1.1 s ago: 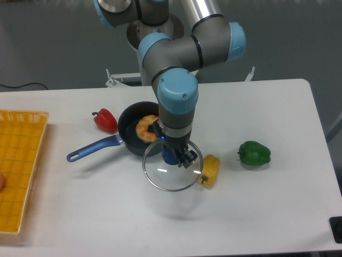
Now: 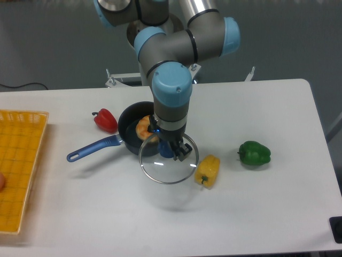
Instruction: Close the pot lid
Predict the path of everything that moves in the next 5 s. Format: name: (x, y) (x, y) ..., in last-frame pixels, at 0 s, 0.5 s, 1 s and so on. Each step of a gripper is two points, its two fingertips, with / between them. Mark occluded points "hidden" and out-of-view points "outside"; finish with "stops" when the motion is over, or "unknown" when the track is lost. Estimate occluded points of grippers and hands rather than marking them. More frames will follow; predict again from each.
glass pot lid with blue knob: (169, 157) (161, 149) (151, 139) (147, 131) (146, 123) (146, 123) (145, 122) (145, 122) (145, 122) (145, 123) (144, 125)
gripper: (175, 155)/(165, 144) (168, 148)/(159, 137) (153, 139)/(145, 127) (147, 129)/(140, 117) (149, 123)/(143, 112) (148, 123)/(143, 111) (146, 123)/(141, 111) (146, 122)/(141, 110) (146, 122)/(141, 110) (146, 124)/(141, 112) (147, 127)/(140, 110)

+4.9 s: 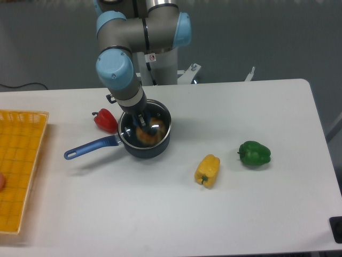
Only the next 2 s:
gripper: (146, 126)/(140, 111) (148, 128)/(140, 110) (150, 133)/(139, 109) (202, 133)/(182, 112) (247, 118)/(226, 97)

